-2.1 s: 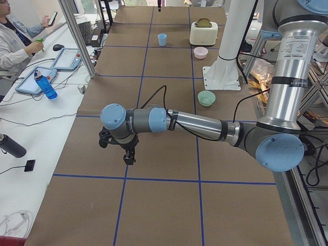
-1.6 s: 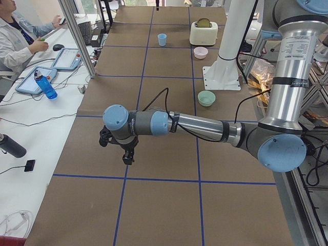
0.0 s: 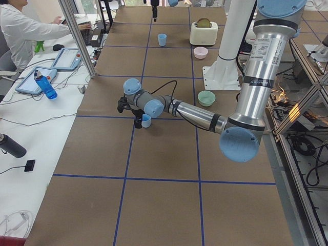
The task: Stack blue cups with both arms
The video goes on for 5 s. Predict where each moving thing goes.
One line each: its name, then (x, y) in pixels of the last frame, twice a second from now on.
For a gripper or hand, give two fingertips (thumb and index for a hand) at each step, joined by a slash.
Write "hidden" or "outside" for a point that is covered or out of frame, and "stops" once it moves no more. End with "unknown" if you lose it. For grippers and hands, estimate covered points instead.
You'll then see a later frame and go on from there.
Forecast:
light blue cup: (146, 121) (146, 121) (146, 121) (146, 121) (145, 113) (142, 101) (145, 90) (148, 78) (150, 74) (152, 73) (154, 72)
hand on the left: outside outside outside (40, 44)/(43, 49) (39, 42)/(42, 46) (37, 38)/(39, 42) (25, 31)/(27, 33) (13, 24)/(15, 24) (7, 24)/(8, 23) (4, 28)/(6, 28) (2, 32)/(4, 33)
robot's left gripper: (141, 127)/(144, 114) (145, 125)/(148, 114) (145, 124)/(147, 117) (144, 124)/(146, 120) (144, 118)/(144, 118) (141, 104)/(141, 103) (145, 89)/(145, 89) (148, 80)/(148, 80) (148, 75)/(148, 75) (151, 76)/(151, 75) (154, 74)/(154, 74)
robot's right gripper: (155, 22)/(154, 18) (158, 23)/(157, 20) (159, 24)/(157, 21) (159, 25)/(158, 22) (160, 26)/(158, 22) (161, 28)/(160, 24) (163, 31)/(161, 27) (164, 34)/(162, 30) (162, 35)/(161, 33) (161, 37)/(160, 34) (161, 37)/(161, 35)

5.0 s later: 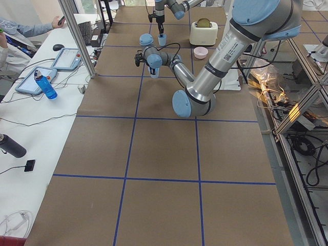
light blue cup: (154, 72) (157, 72) (159, 72) stops
hand on the left: (2, 32)/(4, 33) (4, 33)/(6, 34) (6, 34)/(8, 35) (8, 34)/(10, 35) (9, 35)/(12, 36) (10, 35)/(13, 36) (11, 35)/(14, 36) (12, 36)/(15, 37) (13, 36)/(16, 38) stops
hand on the right: (59, 16)/(64, 19) (59, 16)/(64, 19) (59, 16)/(64, 19) (59, 16)/(64, 19) (59, 16)/(64, 19) (59, 16)/(64, 19) (59, 16)/(64, 19) (59, 16)/(64, 19) (56, 17)/(61, 19) (52, 17)/(57, 19) (48, 17)/(53, 18)
robot's left gripper: (154, 74)/(154, 74) (157, 74)/(157, 74) (159, 74)/(159, 74) (160, 74)/(160, 73) (160, 74)/(160, 72) stops

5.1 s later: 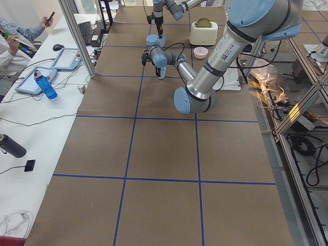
light blue cup: (161, 40) (160, 40) (159, 40) (158, 41) (157, 44) (158, 49) (160, 55) (161, 60) (161, 61) (161, 62) (161, 64)
hand on the left: (15, 36)/(18, 38) (16, 37)/(19, 39) (17, 37)/(21, 39) (19, 39)/(23, 41) (23, 43)/(26, 46) (24, 44)/(27, 47) stops
hand on the right: (47, 17)/(52, 18) (39, 19)/(45, 20) (32, 21)/(39, 22) (28, 21)/(34, 23) stops
robot's left gripper: (159, 77)/(160, 70) (159, 77)/(160, 70) (159, 77)/(159, 70) (155, 79)/(156, 72) (150, 87)/(151, 79) (138, 105)/(141, 96) (136, 119)/(140, 110) stops
robot's right gripper: (161, 38)/(160, 36) (161, 38)/(161, 38) (160, 37)/(160, 37) (157, 37)/(157, 37) (156, 40)/(156, 40) (159, 46)/(159, 46) (163, 53)/(163, 52) (160, 57)/(160, 57) (159, 58)/(159, 58) stops

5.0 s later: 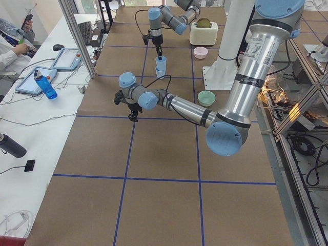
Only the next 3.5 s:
light blue cup: (161, 64) (161, 67) (161, 70) stops
robot's left gripper: (137, 121)/(141, 113) (137, 121)/(141, 112) (136, 121)/(140, 112) (128, 119)/(132, 109) (119, 125)/(126, 112) (117, 139)/(125, 124) (125, 156)/(134, 140) (140, 169)/(147, 153)
robot's right gripper: (160, 60)/(160, 60) (160, 60)/(160, 60) (160, 61)/(159, 57) (151, 52)/(151, 48) (140, 34)/(141, 30) (140, 17)/(141, 13) (149, 5)/(150, 0) (160, 5)/outside

